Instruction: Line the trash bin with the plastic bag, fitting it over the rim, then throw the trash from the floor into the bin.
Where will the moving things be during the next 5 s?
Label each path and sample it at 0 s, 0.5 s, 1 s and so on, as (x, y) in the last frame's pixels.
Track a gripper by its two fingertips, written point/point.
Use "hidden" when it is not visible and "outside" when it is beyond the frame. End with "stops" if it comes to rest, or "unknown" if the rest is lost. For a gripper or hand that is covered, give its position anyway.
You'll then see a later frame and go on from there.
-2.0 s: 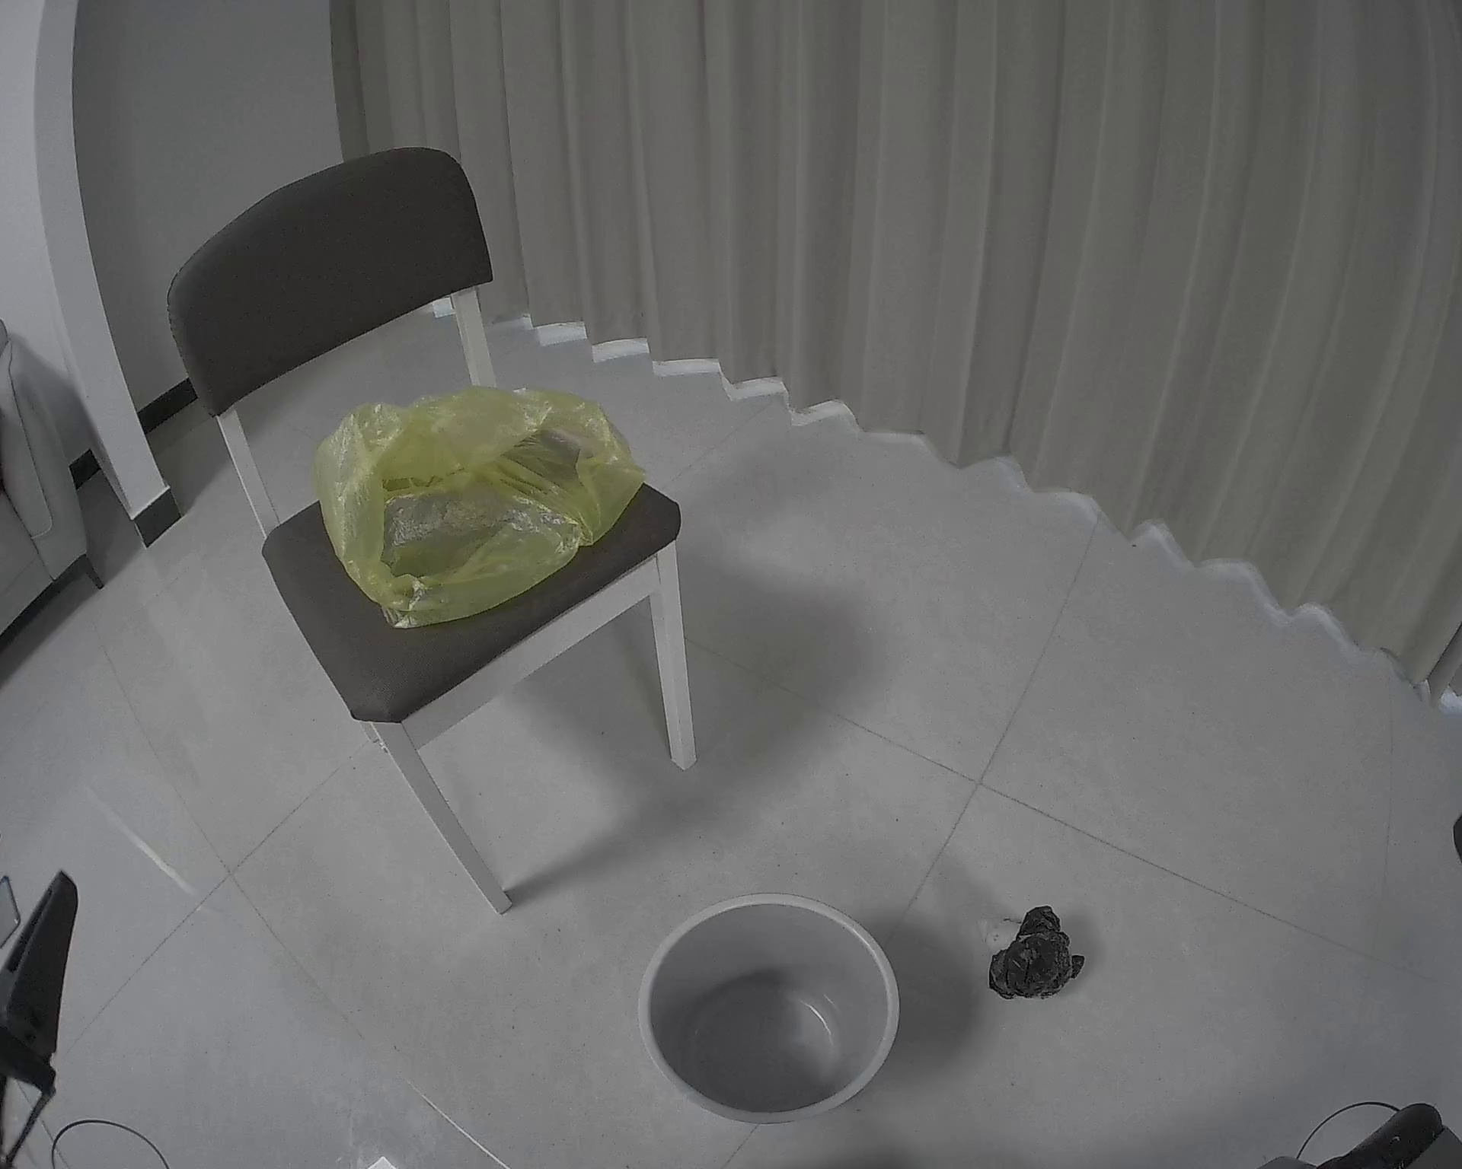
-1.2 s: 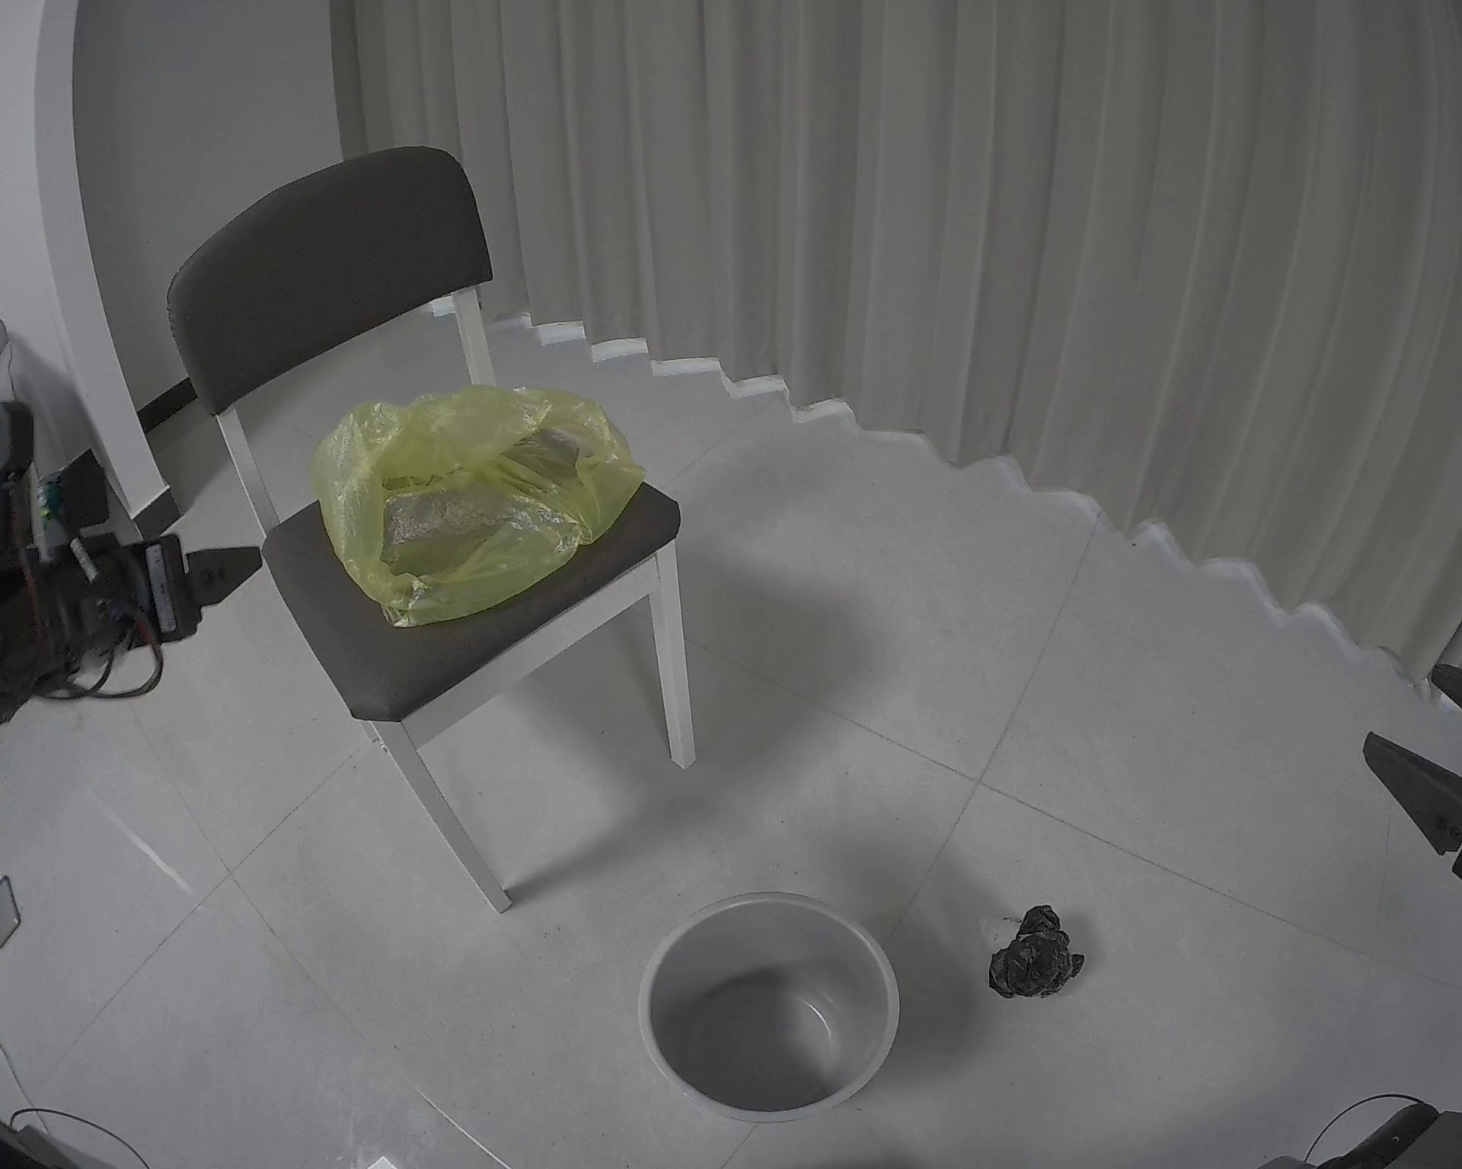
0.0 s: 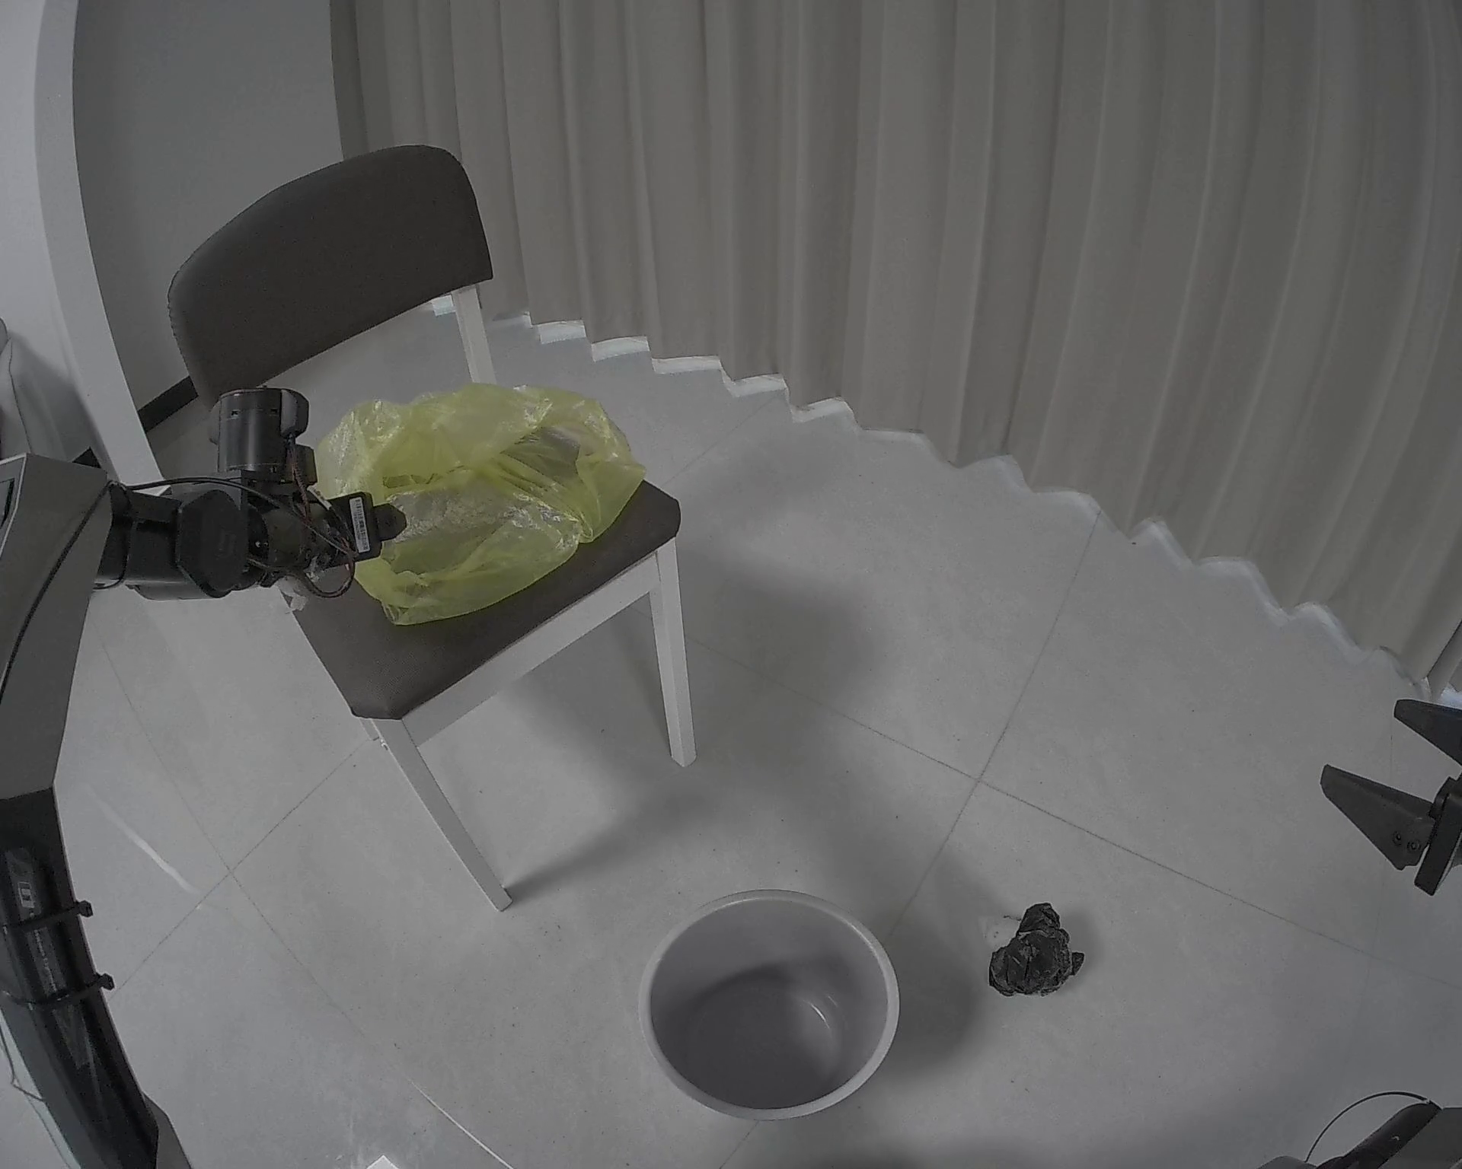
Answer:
yellow plastic bag: (473, 498) (478, 496) (501, 478) (556, 565) (659, 751) (793, 801) (809, 710) (763, 662) (768, 662) (773, 662) (785, 698)
robot's left gripper: (312, 547)/(402, 528) (361, 535)/(366, 535) (418, 460)/(424, 459) (496, 507)/(499, 510) (624, 529)/(627, 537) (728, 644)/(731, 656) (677, 571)/(679, 581) (662, 462)/(665, 470) (668, 442)/(671, 450) (665, 428)/(668, 436) (634, 458)/(637, 465)
robot's right gripper: (1328, 771)/(1397, 712) (1324, 775)/(1393, 716) (1332, 711)/(1393, 660) (1281, 603)/(1336, 565) (1204, 533)/(1264, 512) (1135, 503)/(1201, 488) (1090, 606)/(1158, 574) (1068, 703)/(1133, 653) (1019, 736)/(1082, 692) (1013, 762)/(1053, 733) (1061, 743)/(1064, 740)

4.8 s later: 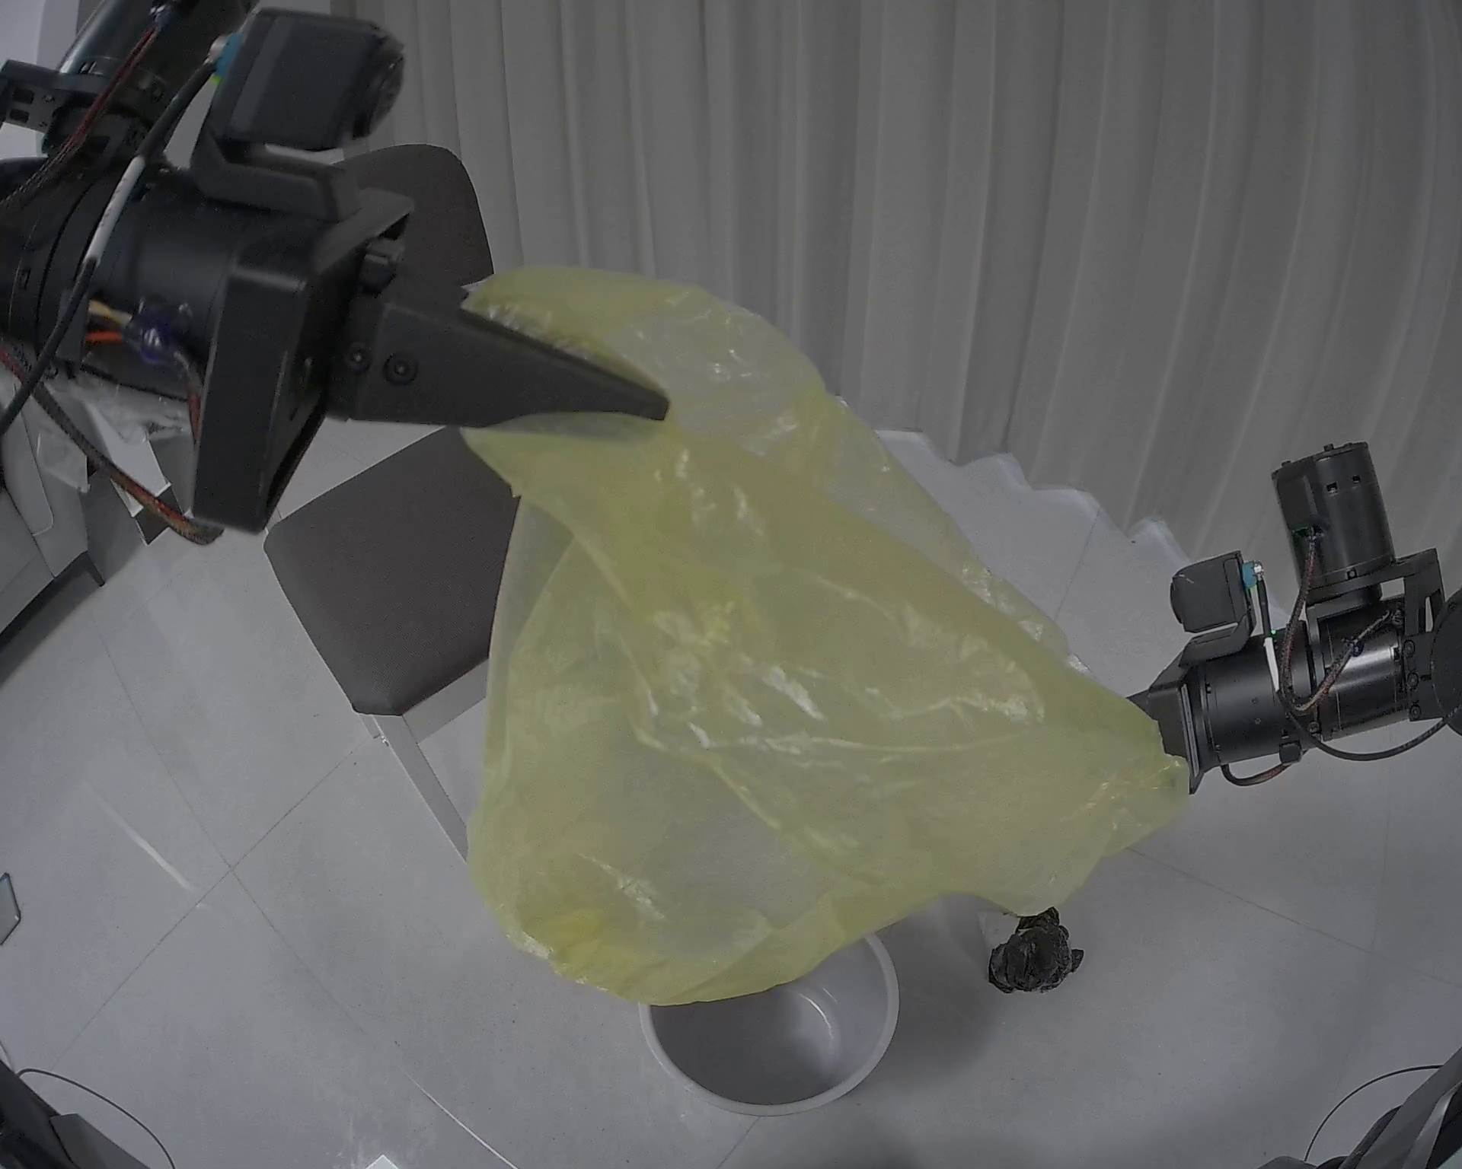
yellow plastic bag: (777, 662) (797, 752) (818, 843) (822, 879) (822, 902) (793, 886) (782, 902) (772, 918) (763, 943) (765, 973) (763, 981)
robot's left gripper: (649, 412)/(651, 420) (581, 531)/(587, 537) (486, 792)/(493, 797) (660, 797)/(667, 799) (646, 834)/(652, 836) (606, 819)/(611, 820) (608, 805)/(613, 807) (613, 859)/(618, 860) (618, 939)/(623, 941) (611, 975)/(615, 977) (583, 989)/(588, 991)
robot's right gripper: (1045, 744)/(1048, 741) (1102, 735)/(1105, 733) (1158, 837)/(1162, 834) (1056, 868)/(1061, 865) (959, 888)/(963, 885) (938, 858)/(942, 856) (907, 836)/(912, 834) (888, 855)/(892, 853) (886, 901)/(890, 899) (889, 948)/(893, 946) (918, 953)/(922, 950)

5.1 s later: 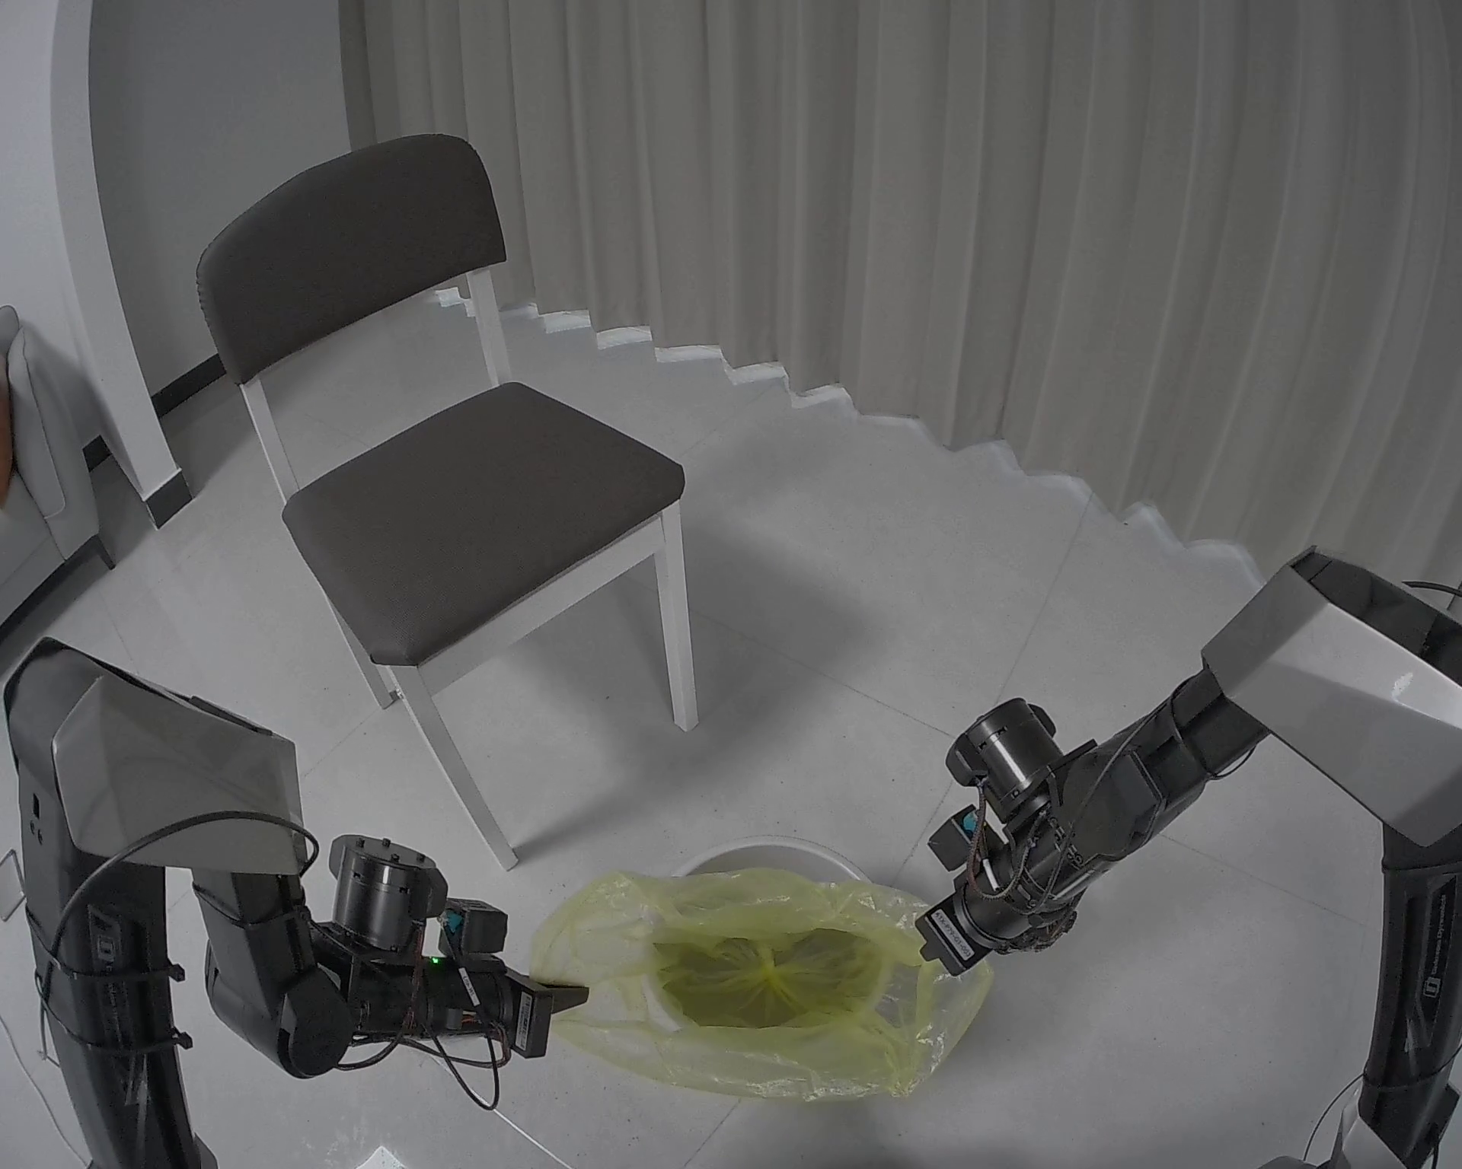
yellow plastic bag: (763, 982) (765, 984) (770, 947) (778, 966) (786, 984) (789, 987) (793, 984) (800, 965) (791, 961) (784, 959) (778, 958)
robot's left gripper: (583, 994)/(587, 996) (595, 997)/(599, 1000) (608, 957)/(612, 960) (588, 1031)/(592, 1033) (601, 1018)/(605, 1022) (604, 1002)/(608, 1005) (621, 1018)/(625, 1021) (640, 1031)/(645, 1033) (616, 1009)/(657, 1034) (571, 991)/(663, 1043) (587, 903)/(679, 945)
robot's right gripper: (928, 954)/(932, 951) (921, 941)/(925, 938) (921, 907)/(924, 904) (969, 966)/(973, 964) (973, 927)/(976, 924) (972, 928)/(983, 916) (961, 933)/(1025, 858) (865, 902)/(931, 823) (797, 913)/(855, 834) (802, 906)/(860, 829) (839, 910)/(900, 830)

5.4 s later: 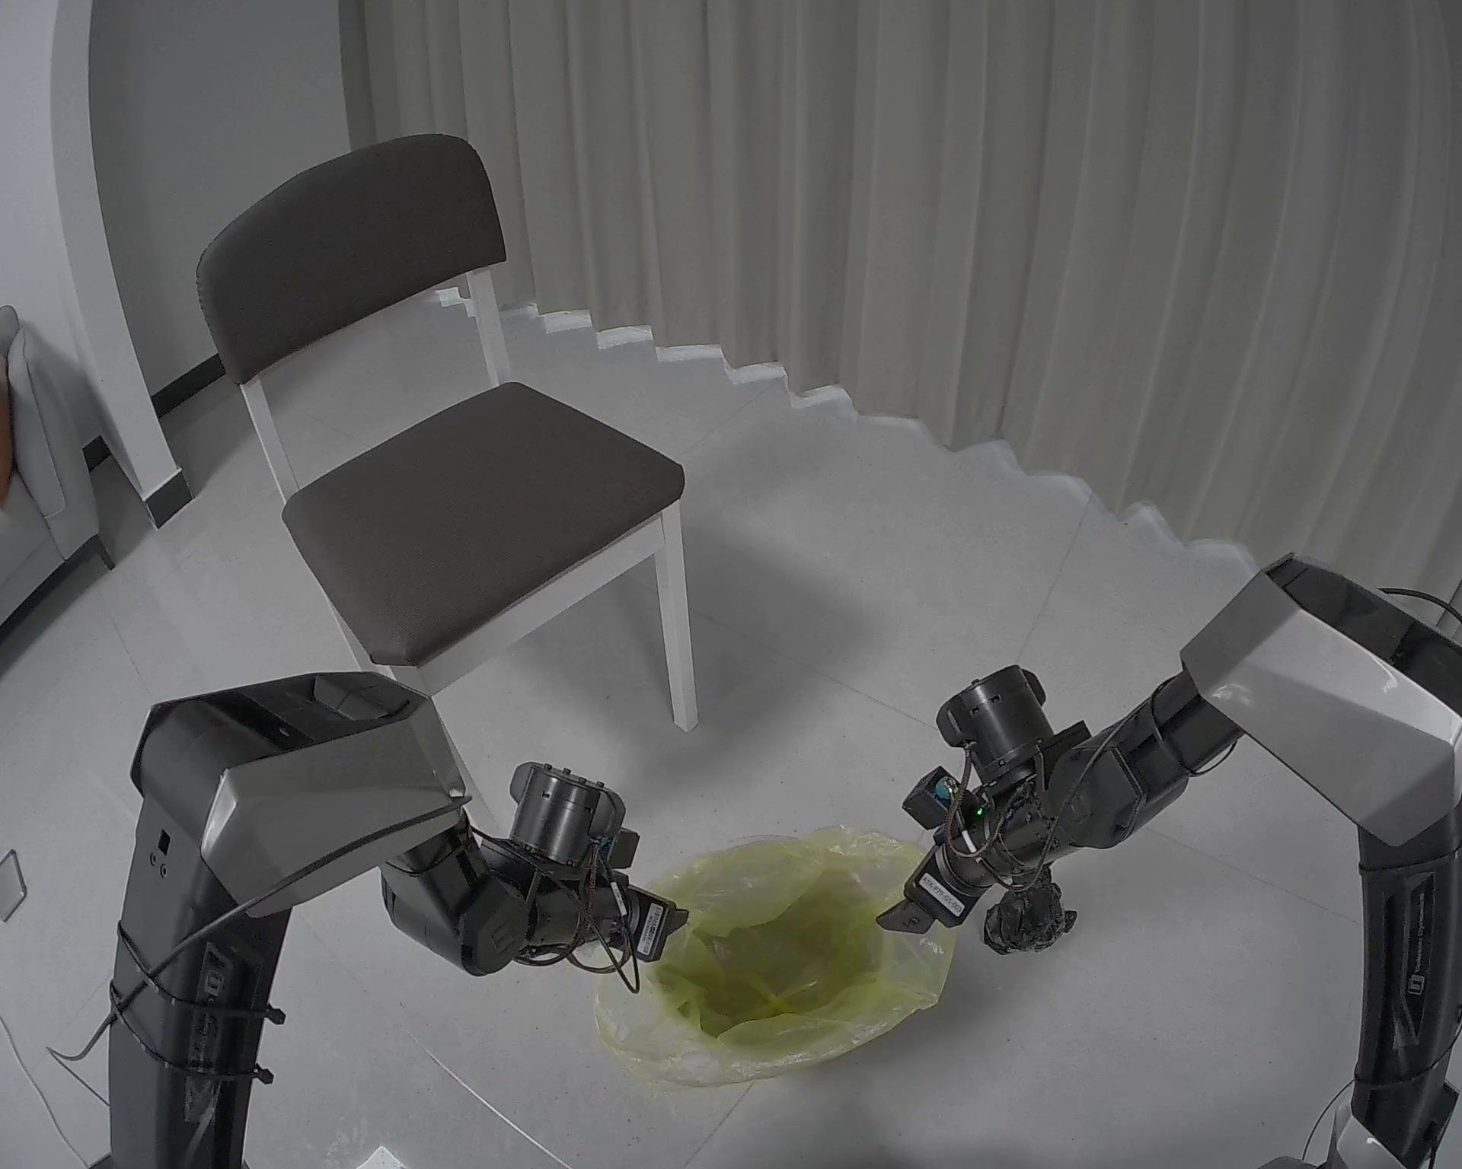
yellow plastic bag: (772, 957) (766, 945) (760, 936) (758, 934) (753, 936) (752, 936) (749, 935) (750, 926) (752, 915) stops
robot's left gripper: (634, 895)/(684, 917) (650, 860)/(655, 862) (640, 855)/(652, 859) (587, 843)/(676, 865) (566, 837)/(655, 857) (581, 816)/(671, 820) (594, 797)/(685, 802) (608, 789)/(697, 801) (607, 808)/(692, 823) (601, 820)/(684, 836) (601, 838)/(684, 855)
robot's right gripper: (886, 918)/(948, 838) (893, 910)/(956, 831) (891, 913)/(954, 834) (842, 958)/(900, 865) (818, 1023)/(858, 925) (821, 1032)/(858, 935) (832, 1024)/(868, 928) (826, 1026)/(864, 929) (813, 1001)/(852, 906) (809, 1005)/(846, 913) (842, 989)/(843, 984)

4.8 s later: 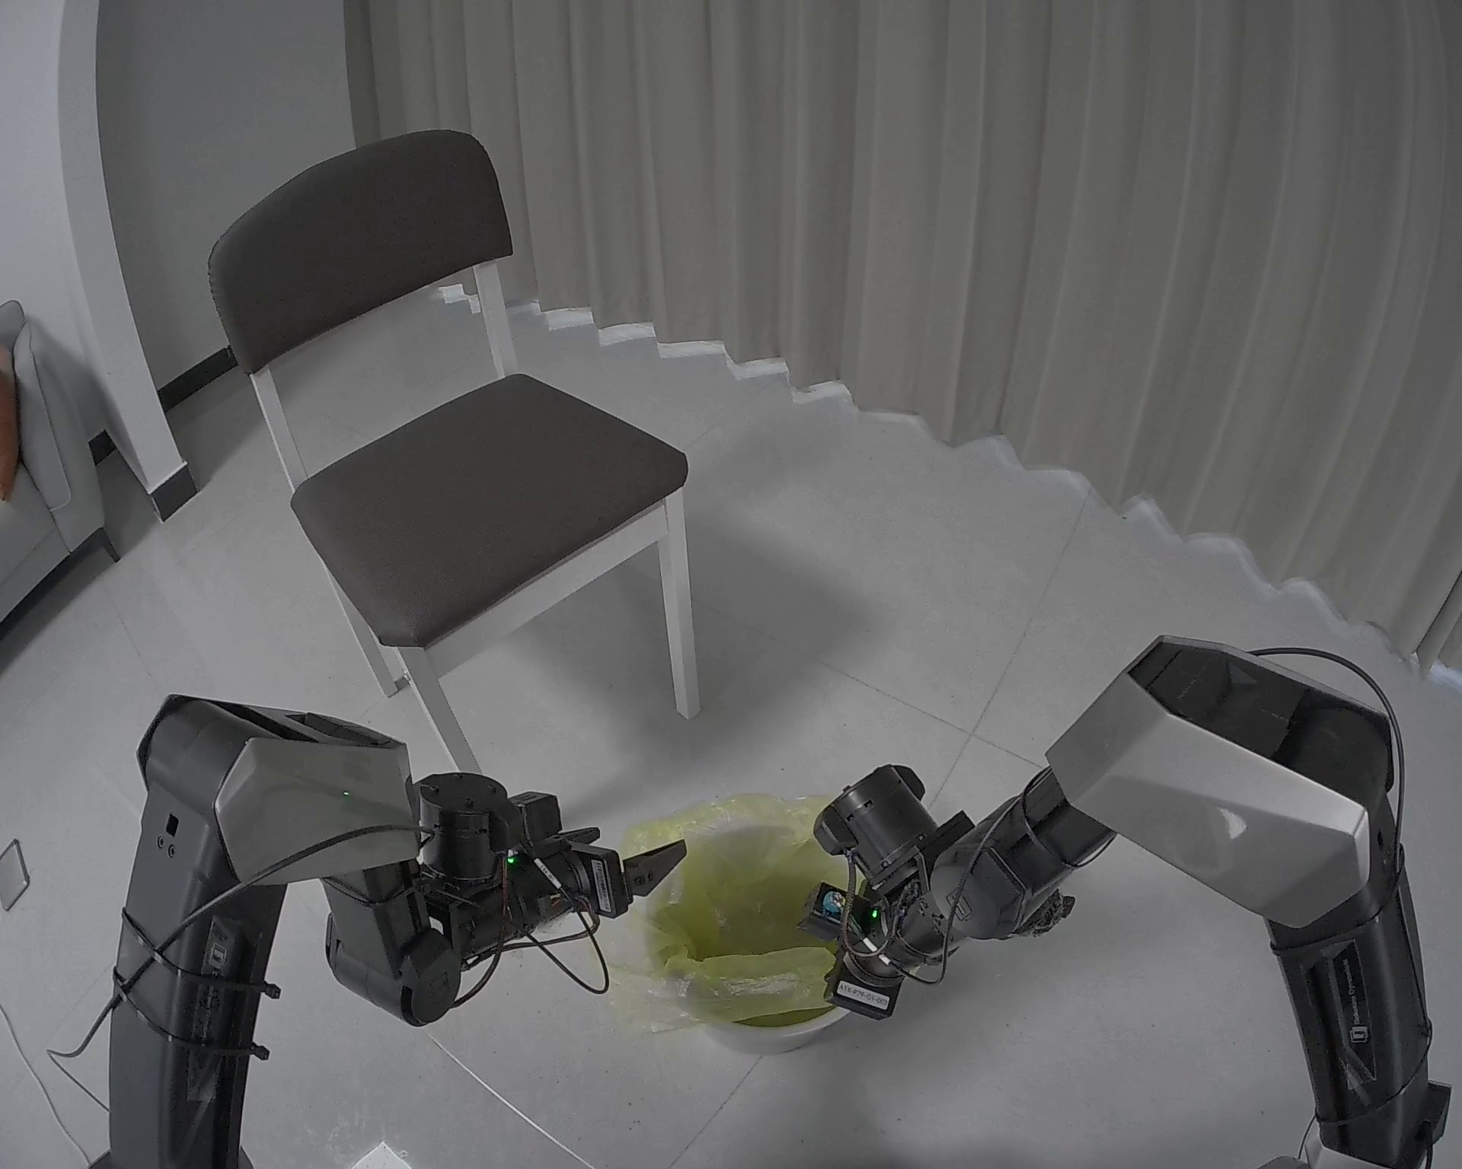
yellow plastic bag: (752, 913) (756, 916) (755, 926) (755, 932) (759, 927) (763, 927) (763, 920) (763, 925) (766, 923) (771, 925) (778, 928)
robot's left gripper: (601, 835)/(683, 851) (602, 848)/(685, 865) (602, 849)/(685, 867) (603, 848)/(686, 866) (602, 850)/(686, 866) (598, 845)/(682, 857) (585, 847)/(671, 859) (568, 824)/(651, 829) (568, 844)/(651, 849) stops
robot's right gripper: (833, 976)/(837, 965) (854, 1022)/(855, 1017) (858, 1038)/(859, 1033) (834, 1075)/(856, 998) (823, 976)/(879, 872) (872, 910)/(949, 828) (871, 868)/(953, 793) (851, 835)/(929, 778) (869, 862)/(920, 824) (910, 868)/(914, 866) (932, 926)/(935, 923)

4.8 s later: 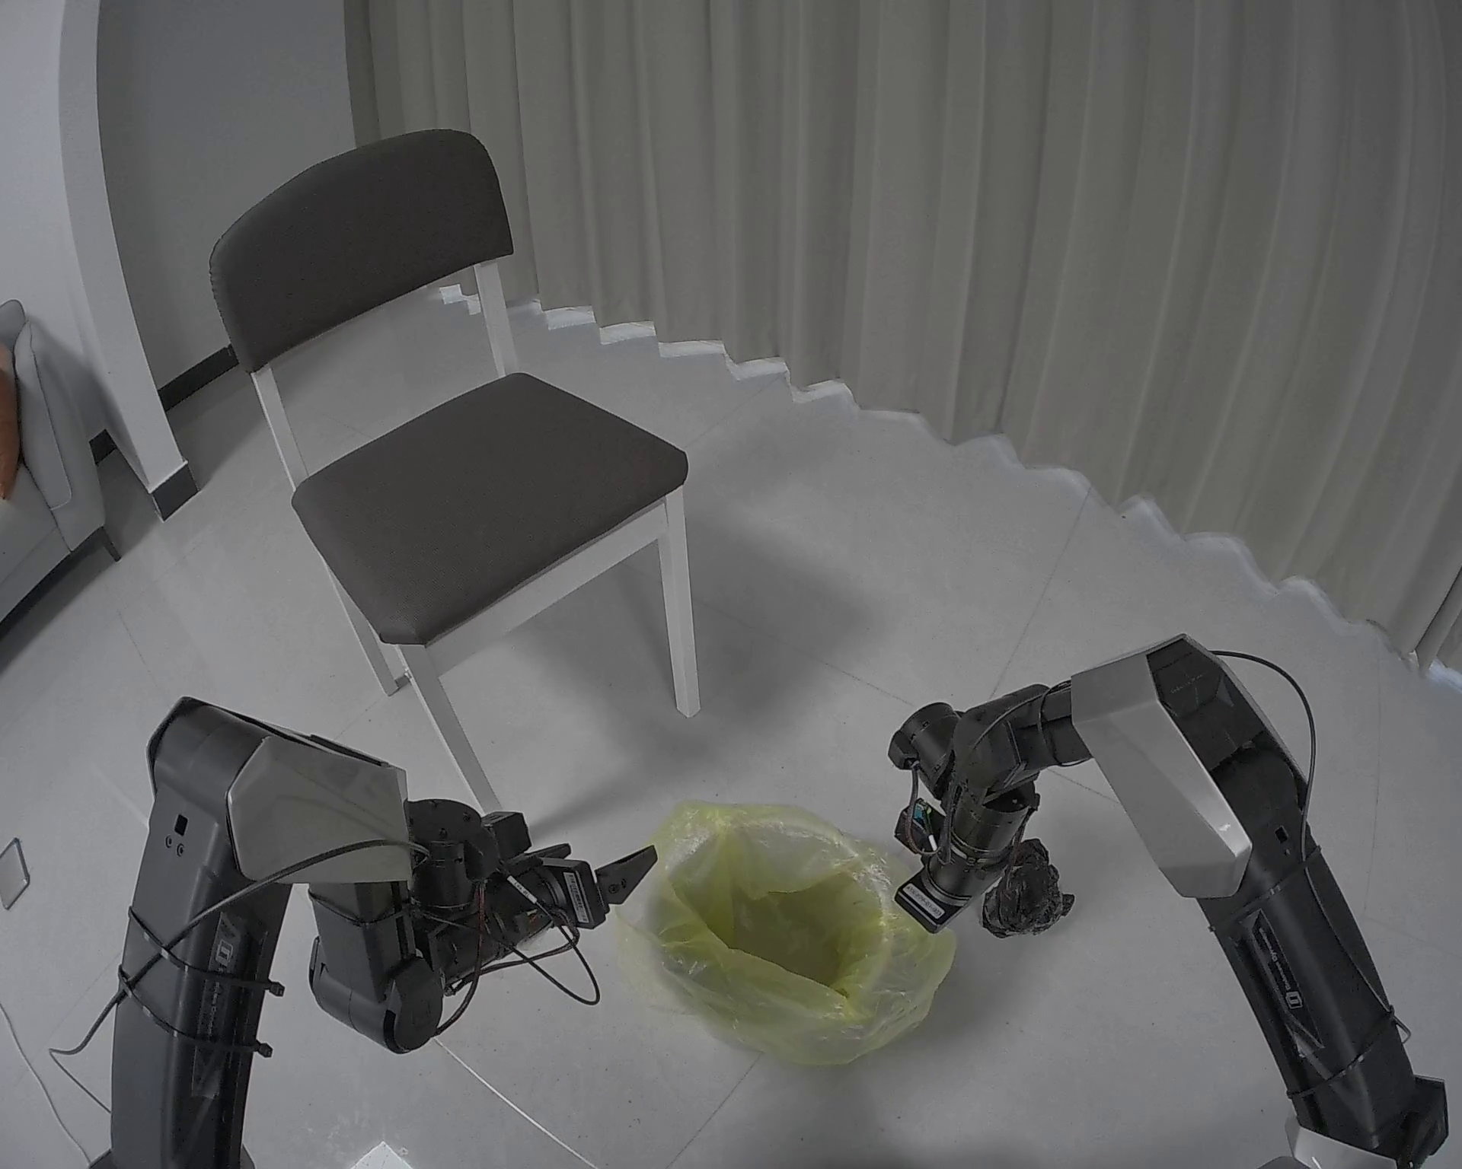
robot's left gripper: (571, 850)/(654, 856) (570, 851)/(652, 857) (573, 858)/(657, 865) (573, 859)/(657, 865) (553, 891)/(640, 895) (546, 847)/(636, 860) (562, 814)/(650, 828) (582, 771)/(667, 784) (577, 763)/(646, 793) (598, 839)/(660, 877) (570, 789)/(637, 818)
robot's right gripper: (933, 927)/(937, 924) (918, 885)/(921, 882) (889, 906)/(892, 903) (880, 928)/(911, 900) (875, 880)/(949, 820) (925, 808)/(1002, 756) (950, 802)/(1025, 757) (952, 816)/(1026, 772) (951, 818)/(1025, 775) (951, 834)/(1024, 790) (977, 844)/(1048, 805)

